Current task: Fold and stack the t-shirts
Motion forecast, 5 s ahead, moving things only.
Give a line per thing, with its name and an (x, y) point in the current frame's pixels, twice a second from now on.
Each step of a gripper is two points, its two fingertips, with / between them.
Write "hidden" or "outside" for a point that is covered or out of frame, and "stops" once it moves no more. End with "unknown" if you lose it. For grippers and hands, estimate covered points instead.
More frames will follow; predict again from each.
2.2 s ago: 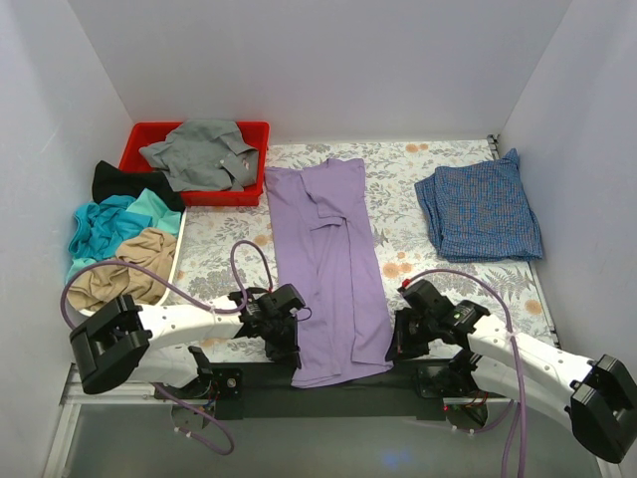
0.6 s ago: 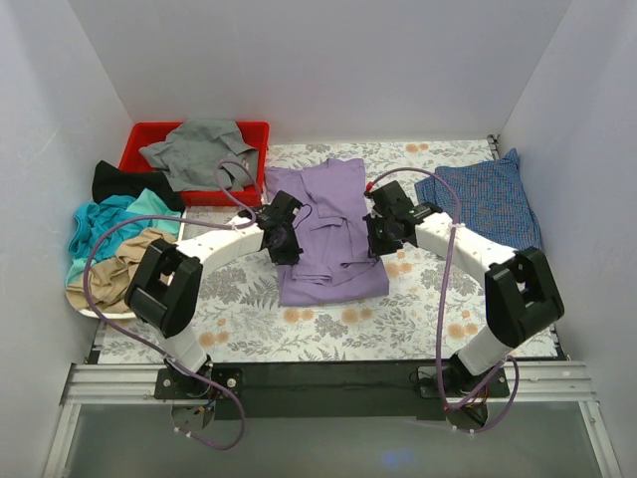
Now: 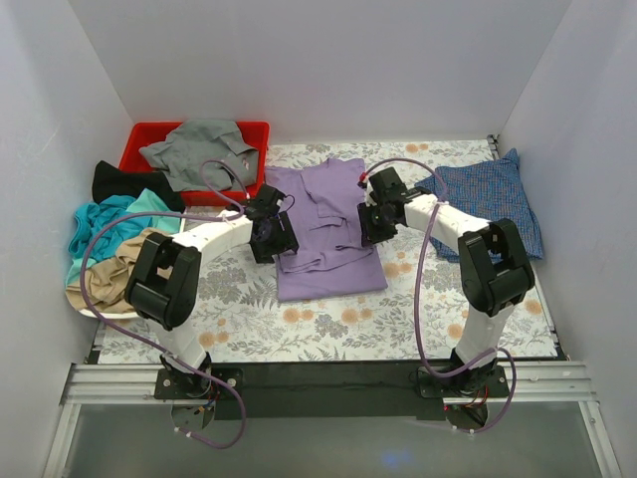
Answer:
purple t-shirt: (325, 229) (325, 229) (325, 229) (325, 229) (325, 229) (325, 229) (325, 229) (325, 229) (326, 231) (326, 244) (326, 256)
robot's left gripper: (274, 260)/(294, 252) (283, 250)/(308, 241) (299, 275)/(319, 268) (300, 278)/(320, 271) (296, 256)/(317, 251) (278, 217)/(302, 211) (259, 267)/(285, 259) (273, 297)/(295, 286) (291, 292)/(296, 289) (295, 296)/(297, 294) (298, 335)/(301, 334)
robot's right gripper: (363, 243)/(369, 242) (356, 231)/(371, 228) (355, 255)/(368, 252) (356, 265)/(369, 262) (347, 245)/(361, 242) (351, 217)/(366, 213) (381, 257)/(397, 255) (375, 280)/(390, 280) (369, 278)/(379, 280) (376, 289)/(376, 289) (380, 314)/(380, 314)

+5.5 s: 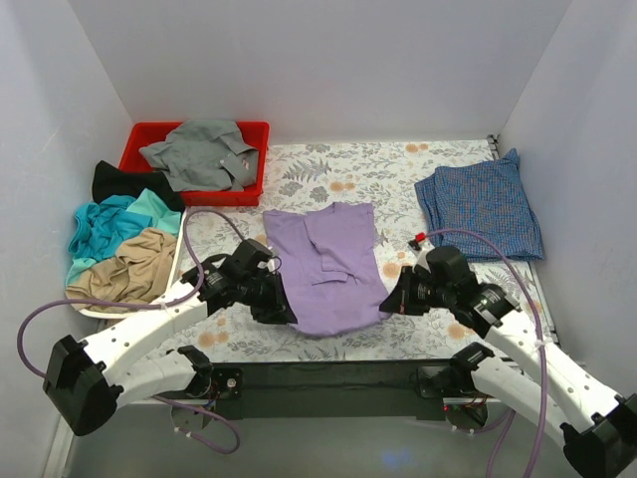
purple t-shirt: (326, 268) (326, 253) (324, 244) (322, 236) (316, 228) (313, 215) stops
robot's left gripper: (294, 322)/(297, 321) (302, 265)/(305, 264) (289, 235)/(292, 234) (278, 226)/(280, 224) (278, 214)/(280, 212) (266, 186)/(288, 170) (281, 188)/(300, 173) (294, 204)/(313, 191) (296, 183)/(316, 173) (285, 175)/(307, 166) (286, 205)/(310, 196)
robot's right gripper: (381, 306)/(381, 306) (368, 247)/(368, 247) (354, 206)/(354, 206) (351, 215)/(351, 215) (349, 200)/(349, 200) (344, 177)/(364, 178) (340, 176)/(356, 174) (322, 200)/(337, 198) (322, 178)/(340, 176) (344, 185)/(363, 182) (324, 201)/(341, 198)

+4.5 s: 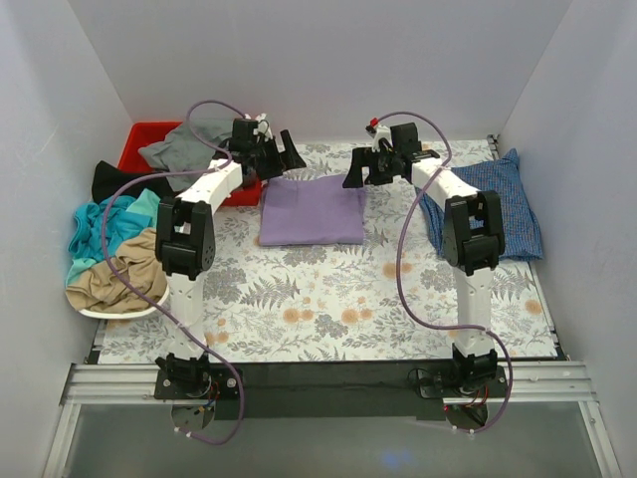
purple t-shirt: (313, 212) (313, 212) (327, 222) (346, 240) (349, 244) (348, 244) (341, 242) (340, 243) (340, 243) (340, 241) (337, 239)
robot's left gripper: (284, 174)/(307, 165) (286, 208)/(309, 199) (282, 223)/(307, 214) (292, 238)/(320, 230) (296, 217)/(324, 212) (299, 218)/(325, 211) (294, 244)/(319, 234) (271, 236)/(300, 226) (301, 200)/(325, 192) (305, 226)/(327, 216) (290, 218)/(314, 208)
robot's right gripper: (343, 185)/(363, 182) (324, 204)/(341, 201) (341, 227)/(363, 225) (363, 249)/(389, 246) (390, 257)/(420, 261) (376, 247)/(401, 253) (360, 233)/(382, 235) (380, 233)/(406, 234) (370, 208)/(392, 209) (357, 217)/(374, 218) (372, 208)/(395, 206)

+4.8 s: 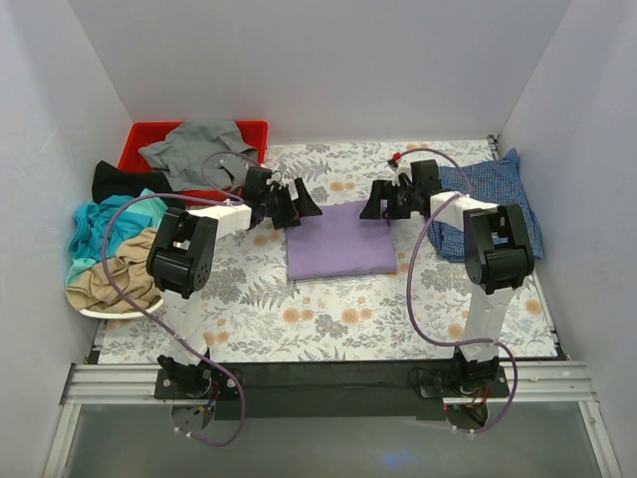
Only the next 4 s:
purple t-shirt: (339, 240) (334, 237) (331, 236) (331, 236) (311, 245) (334, 216) (385, 147) (455, 147) (470, 148)
robot's left gripper: (298, 222)/(321, 212) (291, 214)/(314, 205) (268, 226)/(296, 216) (277, 229)/(303, 218) (285, 229)/(309, 217) (276, 226)/(302, 214) (280, 217)/(307, 207) (282, 219)/(308, 209) (284, 221)/(309, 211)
robot's right gripper: (362, 215)/(382, 215) (375, 202)/(399, 199) (370, 231)/(392, 231) (356, 232)/(374, 231) (323, 248)/(323, 248) (352, 212)/(352, 212) (411, 132)/(411, 132) (494, 137)/(494, 137) (460, 149)/(490, 149)

